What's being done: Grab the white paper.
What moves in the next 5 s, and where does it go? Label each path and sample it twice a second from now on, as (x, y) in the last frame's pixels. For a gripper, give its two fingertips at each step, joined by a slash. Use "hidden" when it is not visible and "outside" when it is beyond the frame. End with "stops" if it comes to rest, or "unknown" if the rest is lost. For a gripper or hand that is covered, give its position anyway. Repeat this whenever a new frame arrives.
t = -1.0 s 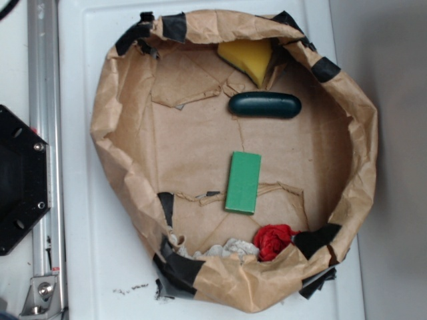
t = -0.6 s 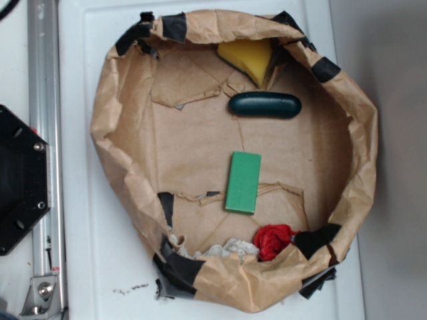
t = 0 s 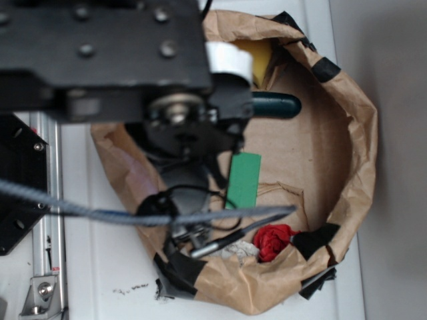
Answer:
crumpled white paper: (220, 257) (220, 257) (220, 257) hidden hidden (215, 248) (218, 239) stops
black robot gripper: (150, 183)/(212, 169) (187, 190)/(245, 168) (193, 215)/(248, 192) (201, 252)/(250, 231) (201, 250)/(237, 233) (202, 224)/(223, 214) (205, 161)/(226, 153) (205, 166)/(235, 157) (193, 234)/(248, 221) (207, 231)/(260, 218) (215, 226)/(236, 221)

